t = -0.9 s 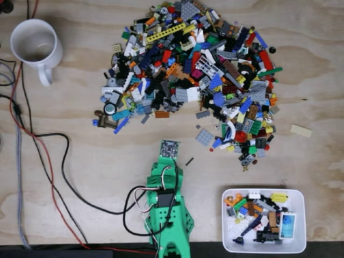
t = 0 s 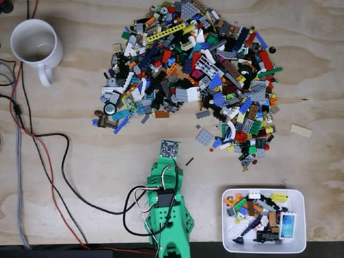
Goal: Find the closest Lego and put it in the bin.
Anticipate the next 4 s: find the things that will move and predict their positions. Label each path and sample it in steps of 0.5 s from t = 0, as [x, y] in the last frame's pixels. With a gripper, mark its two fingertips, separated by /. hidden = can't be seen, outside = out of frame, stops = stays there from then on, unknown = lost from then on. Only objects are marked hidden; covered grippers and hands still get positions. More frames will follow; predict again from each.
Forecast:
dark gray Lego brick: [203, 114] hidden hidden hidden hidden hidden hidden hidden [259, 216]
gripper: [166, 170]/[166, 170] [168, 170]/[168, 170] [178, 133]/[182, 130] [194, 129]/[200, 125] [201, 123]/[203, 122] [202, 126]/[205, 124] [253, 180]/[257, 180] [264, 222]/[273, 223] [231, 169]/[231, 169]

